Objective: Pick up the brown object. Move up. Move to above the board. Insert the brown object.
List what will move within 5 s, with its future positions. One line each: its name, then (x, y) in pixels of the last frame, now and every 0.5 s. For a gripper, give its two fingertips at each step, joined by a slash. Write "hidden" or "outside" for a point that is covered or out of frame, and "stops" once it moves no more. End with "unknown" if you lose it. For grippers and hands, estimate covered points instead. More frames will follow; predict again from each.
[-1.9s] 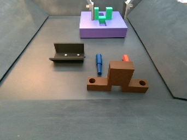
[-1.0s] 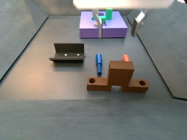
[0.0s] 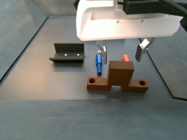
brown T-shaped block: (119, 78) (119, 78) (119, 78) (119, 78) (122, 75) (126, 76) (127, 76) (131, 67) (146, 26) (139, 4) hidden
gripper: (104, 61)/(135, 59) (106, 66)/(137, 66) (107, 73)/(138, 73) (106, 74)/(135, 75) (114, 70)/(128, 71) (118, 72)/(131, 72) (119, 72)/(133, 72) (122, 61)/(137, 61) (135, 14)/(156, 14) outside outside

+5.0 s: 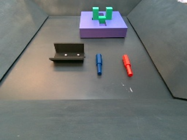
brown T-shaped block: hidden hidden hidden hidden hidden hidden (107, 0) (105, 3) (102, 5) (103, 7) (103, 11)
gripper: outside outside outside outside outside outside outside outside outside outside (101, 2)/(101, 4)

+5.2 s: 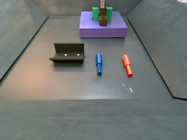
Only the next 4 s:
gripper: (101, 4)/(101, 6) (101, 5)/(101, 7) (101, 5)/(101, 7) (99, 5)/(99, 7) (101, 5)/(101, 7) (100, 4)/(100, 6) (101, 5)/(101, 7) (102, 5)/(103, 7) (101, 8)/(102, 10)

